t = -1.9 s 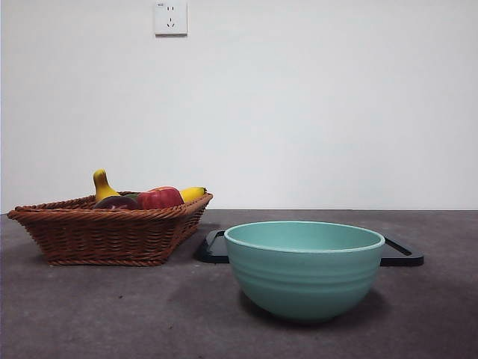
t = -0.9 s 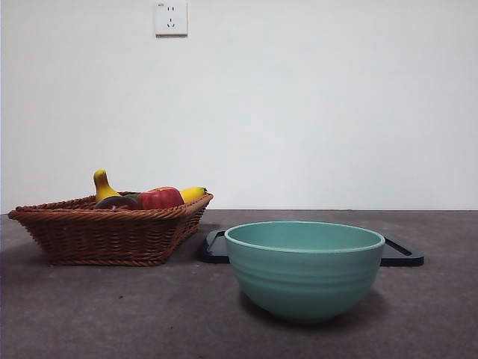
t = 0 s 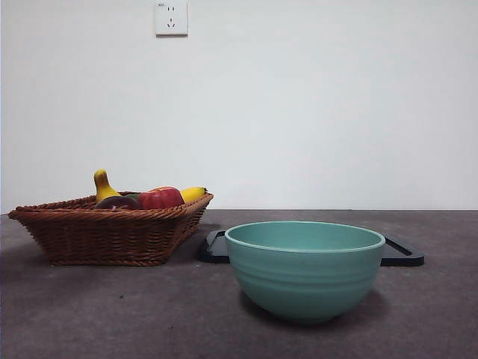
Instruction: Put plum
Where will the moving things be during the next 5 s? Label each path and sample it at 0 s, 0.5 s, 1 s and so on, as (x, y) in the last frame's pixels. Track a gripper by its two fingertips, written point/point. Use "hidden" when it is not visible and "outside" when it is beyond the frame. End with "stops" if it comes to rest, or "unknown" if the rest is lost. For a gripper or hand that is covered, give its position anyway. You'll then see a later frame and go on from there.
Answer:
dark red plum: (116, 216) (116, 216) (116, 216) (116, 216) (114, 175) (217, 113) (282, 200) (296, 248) (301, 253) stops
left gripper: outside outside (82, 139)/(133, 125) (98, 218)/(142, 214) (99, 180)/(141, 180) (198, 124)/(253, 115) (266, 208)/(322, 214) (281, 250)/(335, 262) (293, 224)/(350, 239) (269, 88)/(319, 70) (89, 15)/(139, 18)

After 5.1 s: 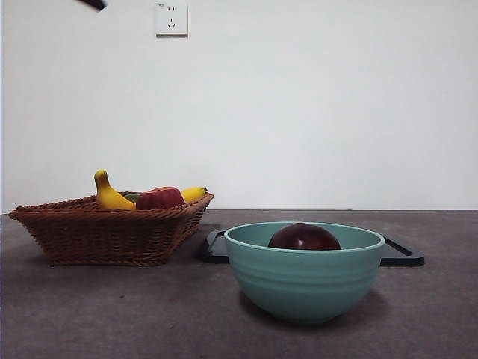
dark red plum: (304, 254) (304, 254) (304, 254) (304, 253) (301, 232) (288, 176) (297, 200) (300, 215) stops
teal bowl: (304, 271) (304, 271) (304, 271) (304, 271) (301, 248) (287, 188) (295, 209) (298, 224) stops
left gripper: (52, 0)/(102, 7) (39, 68)/(70, 2) stops
right gripper: outside outside (373, 148)/(423, 178) (339, 230)/(374, 237) (341, 229)/(355, 229) (327, 173)/(337, 174) (329, 196)/(337, 197) (330, 208)/(342, 211) (342, 166)/(363, 172) (386, 39)/(409, 46) (435, 38)/(456, 54)

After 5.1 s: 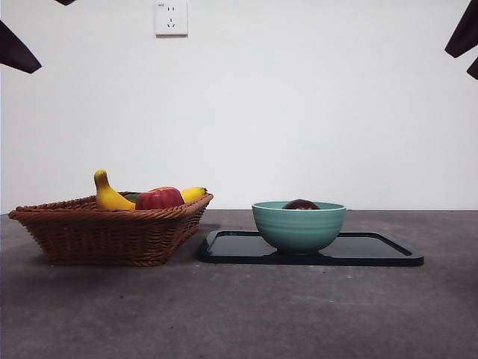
dark red plum: (301, 218) (301, 218) (301, 218) (301, 218) (301, 218) (301, 218) (299, 216) (295, 172) (209, 15) (121, 8) (107, 147)
left gripper: (37, 70)/(69, 3) (65, 71)/(105, 8) (200, 88)/(243, 48) (267, 153)/(311, 131) (283, 206)/(328, 200) (283, 216)/(325, 214) (279, 220)/(318, 219) (277, 172)/(315, 171) (193, 17)/(228, 4) (97, 5)/(136, 1) (90, 147)/(128, 144)
right gripper: (449, 54)/(470, 73) (449, 55)/(470, 75) (449, 56)/(470, 75) (454, 59)/(475, 78) (456, 61)/(477, 80) stops

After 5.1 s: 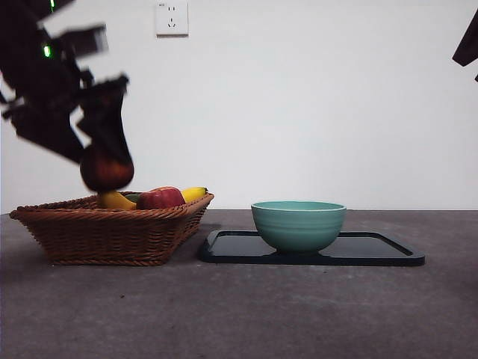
dark red plum: (107, 167) (107, 216) (115, 215) stops
teal bowl: (298, 227) (298, 227) (298, 227) (298, 227) (298, 227) (298, 227) (298, 227) (299, 208) (315, 112) (321, 142) (307, 235)
left gripper: (91, 168)/(128, 165) (95, 217)/(135, 216) (112, 76)/(156, 43) (75, 52)/(104, 0) (64, 60)/(90, 0) stops
right gripper: (457, 62)/(477, 81) (457, 62)/(477, 81) (457, 62)/(477, 81) (449, 56)/(473, 78) (407, 48)/(440, 76) (349, 112)/(385, 127) (327, 205)/(356, 214) (333, 196)/(341, 198) (354, 105)/(363, 107) (366, 121)/(379, 122) (351, 210)/(365, 211)

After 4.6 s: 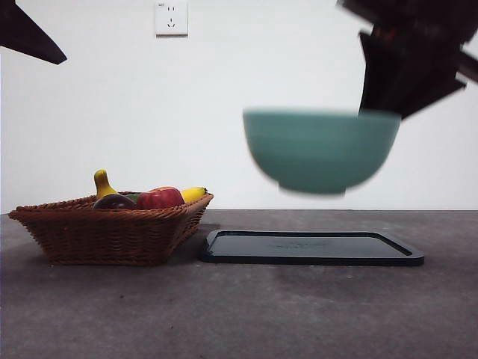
teal bowl: (320, 150) (305, 249) (302, 271) stops
left gripper: (63, 61)/(88, 0) (63, 61)/(88, 0) (63, 61)/(88, 0) (63, 61)/(88, 0) (62, 60)/(88, 0) (66, 44)/(82, 10) (70, 29)/(76, 20) outside outside outside outside
right gripper: (366, 127)/(379, 129) (349, 224)/(363, 225) (334, 200)/(367, 204) (379, 39)/(411, 76) (413, 1)/(435, 42) (417, 6)/(430, 30) (416, 12)/(423, 20) stops

